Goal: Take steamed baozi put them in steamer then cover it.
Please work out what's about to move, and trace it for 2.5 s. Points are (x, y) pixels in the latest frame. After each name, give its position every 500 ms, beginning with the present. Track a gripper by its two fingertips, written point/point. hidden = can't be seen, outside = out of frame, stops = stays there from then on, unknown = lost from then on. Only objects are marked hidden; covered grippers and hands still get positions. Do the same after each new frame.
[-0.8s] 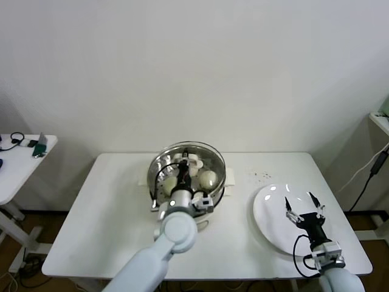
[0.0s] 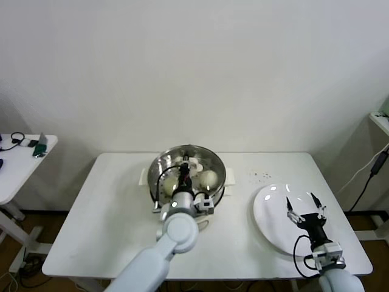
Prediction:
robot's left gripper: (188, 151)/(188, 153) (187, 152)/(187, 154) (184, 149)/(185, 156) (176, 146)/(180, 164) (152, 150)/(165, 168) (110, 162)/(137, 172)
robot's right gripper: (309, 195)/(284, 199) (308, 196)/(283, 200) (308, 195)/(284, 199) (310, 194)/(285, 198) (308, 192)/(283, 196) (299, 193)/(275, 199)

